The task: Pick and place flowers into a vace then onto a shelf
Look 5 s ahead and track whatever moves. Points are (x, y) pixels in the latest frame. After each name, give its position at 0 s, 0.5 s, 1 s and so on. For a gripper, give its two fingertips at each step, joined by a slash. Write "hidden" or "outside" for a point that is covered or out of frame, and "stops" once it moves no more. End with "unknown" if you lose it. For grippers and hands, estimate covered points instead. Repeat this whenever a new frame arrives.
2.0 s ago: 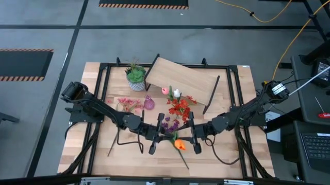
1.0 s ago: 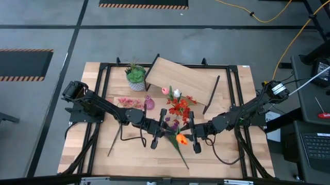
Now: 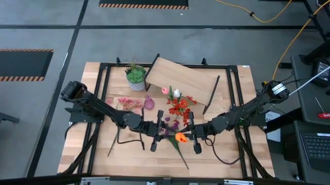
orange tulip: (179, 137) (190, 128) (201, 119) (212, 109) (214, 100) (208, 98) (201, 98) (193, 98) (189, 100) stops
robot's left gripper: (176, 132)/(175, 136) (165, 130)/(165, 135) (162, 128)/(161, 131) (155, 121)/(155, 121) (155, 109)/(155, 109) stops
robot's right gripper: (175, 135)/(175, 135) (180, 134)/(180, 134) (197, 122)/(197, 122) (205, 109)/(205, 109) (206, 101)/(206, 101) (201, 100)/(201, 100) (194, 99)/(194, 99) (190, 102)/(190, 102) (186, 103)/(186, 103) (185, 105)/(185, 103) (188, 109)/(187, 102)

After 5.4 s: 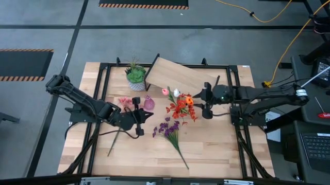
robot's left gripper: (153, 113)/(153, 113) (147, 121)/(147, 121) (135, 126)/(135, 126) (121, 120)/(122, 121) (120, 118)/(124, 122) (116, 123)/(121, 127) (118, 123)/(122, 127) (119, 125)/(123, 128) (118, 125)/(122, 129) (121, 126)/(122, 126) (119, 127)/(119, 127)
robot's right gripper: (192, 105)/(193, 98) (194, 108)/(195, 105) (187, 127)/(187, 126) (184, 135)/(184, 135) (181, 139)/(182, 139) (182, 142)/(182, 141) (183, 144)/(183, 143) stops

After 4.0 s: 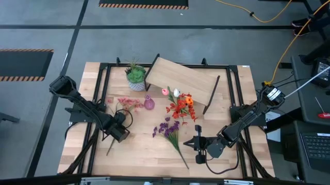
pink blossom sprig: (124, 114) (125, 113) (125, 111) (126, 107) (128, 97) (127, 87) (133, 93) (150, 100) (149, 94) (146, 85) (149, 83)
robot's left gripper: (118, 125)/(122, 129) (121, 126)/(122, 126) (119, 127)/(119, 127) (120, 120)/(120, 120) (122, 112)/(122, 112) (122, 102)/(123, 102) (127, 107)/(127, 108) (141, 111)/(141, 111) (146, 100)/(146, 100) (146, 92)/(146, 92) (147, 89)/(147, 89)

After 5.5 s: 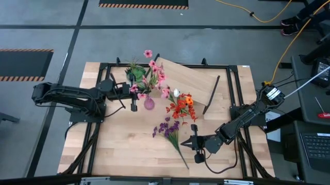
pink blossom sprig: (152, 80) (153, 81) (143, 80) (148, 81) (152, 81) stops
robot's left gripper: (151, 90)/(151, 90) (152, 91)/(152, 91) (146, 92)/(146, 92) (148, 94)/(148, 94) (148, 91)/(149, 93) (147, 91)/(148, 96) (141, 94)/(142, 100) (138, 117)/(138, 117) (139, 128)/(139, 128) stops
robot's right gripper: (181, 145)/(181, 144) (181, 145)/(181, 144) (181, 145)/(181, 144) (181, 145)/(181, 144) (181, 145)/(181, 144) (181, 145)/(181, 144) (179, 141)/(179, 140) (184, 145)/(184, 145) (181, 153)/(181, 153) (180, 151)/(180, 150) (178, 152)/(180, 146)

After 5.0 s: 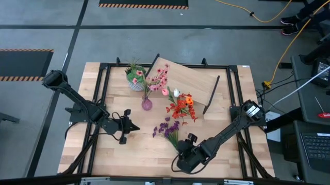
purple flower bunch: (171, 136) (171, 136) (171, 136) (168, 138) (165, 140) (161, 141) (160, 144) (160, 142) (158, 143) (156, 143) (154, 143)
robot's left gripper: (140, 129)/(140, 129) (140, 129)/(140, 129) (140, 129)/(140, 129) (140, 129)/(140, 129) (141, 129)/(141, 129) (141, 129)/(141, 129) (143, 130)/(143, 130) (146, 130)/(146, 131) (152, 125)/(152, 134) (162, 130)/(161, 139) (161, 135)/(159, 145)
robot's right gripper: (178, 152)/(180, 146) (177, 152)/(181, 144) (177, 150)/(181, 144) (179, 148)/(179, 147) (180, 147)/(180, 147) (180, 143)/(180, 142) (174, 145)/(174, 145) (171, 141)/(171, 141) (167, 139)/(167, 139) (162, 139)/(162, 139) (161, 141)/(161, 141)

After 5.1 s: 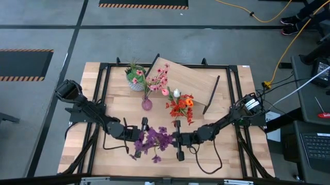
purple flower bunch: (154, 142) (156, 138) (154, 137) (155, 137) (155, 136) (153, 133) (145, 125) (138, 106) (137, 92) (139, 88) (141, 86)
robot's left gripper: (161, 135)/(159, 145) (163, 131)/(162, 140) (163, 132)/(162, 140) (163, 133)/(162, 139) (162, 136)/(162, 137) (160, 136)/(160, 136) (150, 126)/(150, 126) (140, 107)/(141, 108) (138, 96)/(138, 96) (141, 91)/(141, 91) (141, 92)/(142, 92)
robot's right gripper: (161, 141)/(161, 141) (162, 140)/(162, 139) (161, 139)/(161, 138) (161, 139)/(161, 138) (161, 140)/(161, 138) (161, 143)/(161, 136) (163, 143)/(163, 137) (164, 144)/(164, 143) (170, 150)/(170, 150) stops

